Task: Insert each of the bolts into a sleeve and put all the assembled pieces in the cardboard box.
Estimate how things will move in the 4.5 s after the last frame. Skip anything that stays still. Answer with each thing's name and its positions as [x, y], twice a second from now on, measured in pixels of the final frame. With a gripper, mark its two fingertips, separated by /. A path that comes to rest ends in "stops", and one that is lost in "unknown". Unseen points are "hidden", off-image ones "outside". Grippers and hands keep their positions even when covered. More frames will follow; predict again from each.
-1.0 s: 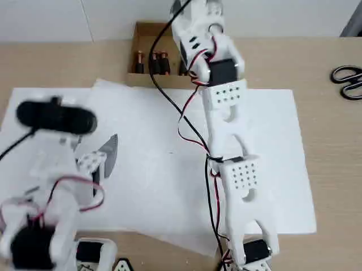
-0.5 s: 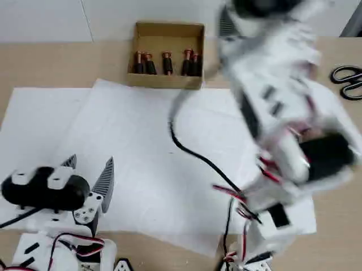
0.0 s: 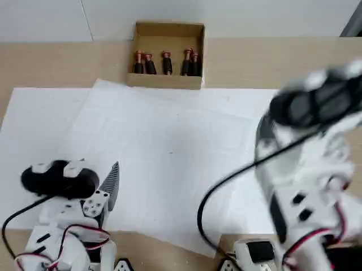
left gripper: [84, 159]/[118, 161] [93, 162]/[123, 165] [97, 162]/[127, 166] [101, 163]/[130, 166] [105, 164]/[132, 168] stops
right gripper: [266, 113]/[315, 115] [253, 165]/[286, 165] [251, 166]/[282, 166] [249, 166]/[277, 167] [246, 169]/[273, 170] [244, 172]/[270, 173] stops

